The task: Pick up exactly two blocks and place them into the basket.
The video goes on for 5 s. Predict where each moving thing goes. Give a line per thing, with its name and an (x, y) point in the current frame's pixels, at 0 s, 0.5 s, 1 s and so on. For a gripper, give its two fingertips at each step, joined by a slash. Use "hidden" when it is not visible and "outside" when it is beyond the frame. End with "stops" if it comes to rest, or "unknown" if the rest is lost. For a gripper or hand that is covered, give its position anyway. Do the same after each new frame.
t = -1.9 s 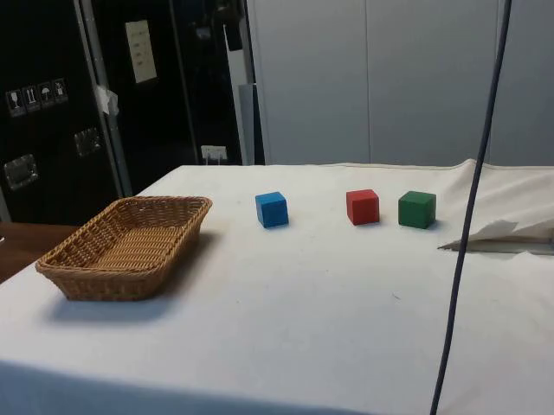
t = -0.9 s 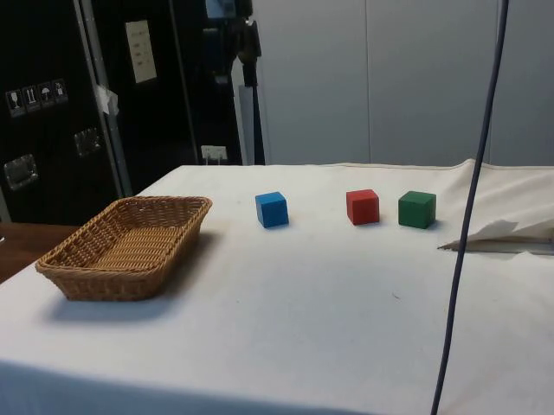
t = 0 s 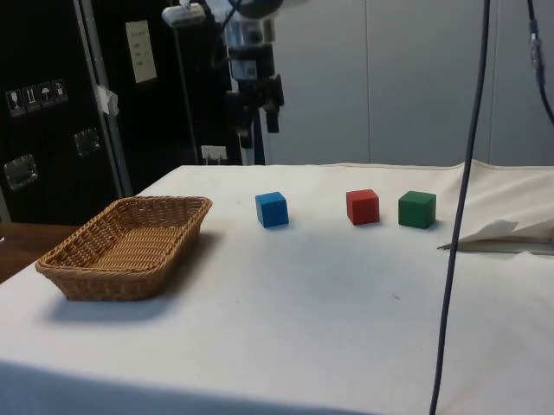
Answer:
blue block: (272, 209) (272, 209) (272, 209) (273, 209) (270, 203) (260, 189) (246, 174) (224, 154) (198, 149) (169, 166) (144, 192)
robot gripper: (247, 146)/(274, 131) (249, 178)/(277, 161) (254, 202)/(283, 184) (261, 216)/(287, 199) (262, 217)/(284, 200) (255, 205)/(275, 185) (245, 193)/(263, 168) (223, 174)/(241, 148) (198, 169)/(216, 143) (166, 186)/(187, 159) (140, 213)/(163, 185)

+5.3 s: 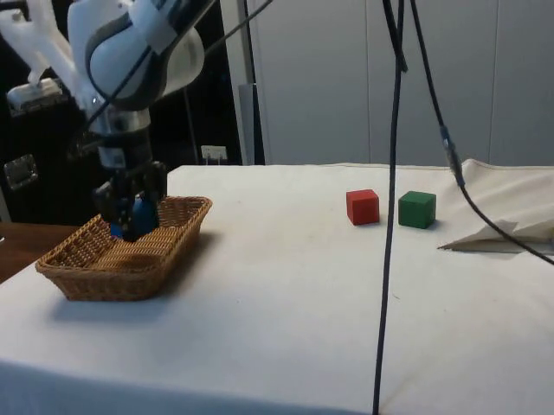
blue block: (133, 218) (122, 241) (115, 251) stops
robot gripper: (130, 239)/(152, 210) (113, 260)/(143, 239) (103, 270)/(142, 248) (105, 254)/(146, 228) (118, 224)/(156, 198) (138, 196)/(174, 172) (172, 183)/(204, 161) (205, 172)/(233, 152) (232, 169)/(257, 150) (260, 165)/(282, 148) (286, 162)/(304, 146)

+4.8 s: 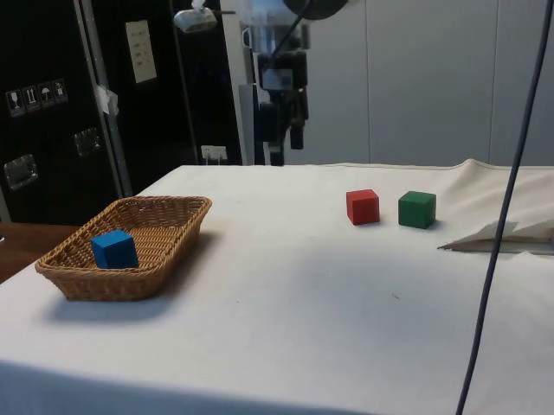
robot gripper: (277, 163)/(297, 147) (299, 159)/(315, 144) (321, 155)/(332, 142) (338, 161)/(347, 148) (352, 174)/(359, 159) (363, 192)/(366, 176) (367, 202)/(368, 185) (369, 208)/(368, 191) (366, 213)/(366, 196) (373, 215)/(373, 198) (368, 214)/(369, 197)

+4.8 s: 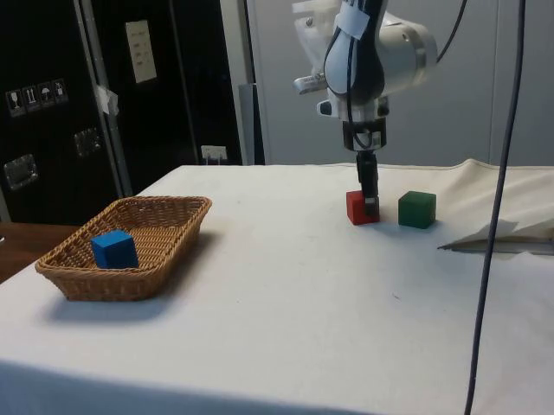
red block: (363, 207) (363, 207) (363, 207) (363, 207) (363, 207) (357, 200) (336, 186) (307, 169) (276, 153) (258, 153) (243, 153)
robot gripper: (370, 214)/(370, 197) (366, 214)/(366, 197) (361, 214)/(363, 197) (362, 216)/(363, 199) (364, 220)/(364, 205) (358, 214)/(359, 199) (337, 199)/(339, 185) (306, 183)/(309, 169) (274, 166)/(279, 153) (256, 165)/(261, 152) (240, 166)/(246, 152)

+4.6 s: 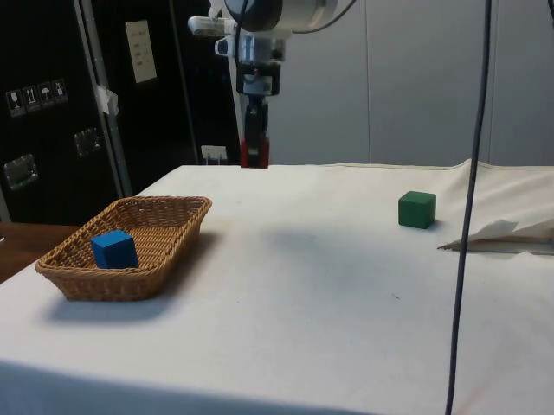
red block: (255, 153) (240, 153) (225, 153) (208, 155) (189, 164) (168, 189) (158, 212) (158, 228) (158, 232) stops
robot gripper: (253, 165)/(257, 152) (237, 166)/(243, 152) (222, 167)/(230, 152) (204, 169)/(214, 154) (184, 179)/(196, 163) (161, 205)/(176, 187) (149, 227)/(165, 207) (146, 240)/(162, 218) (141, 242)/(163, 216) (145, 217)/(169, 196) (162, 185)/(185, 167)

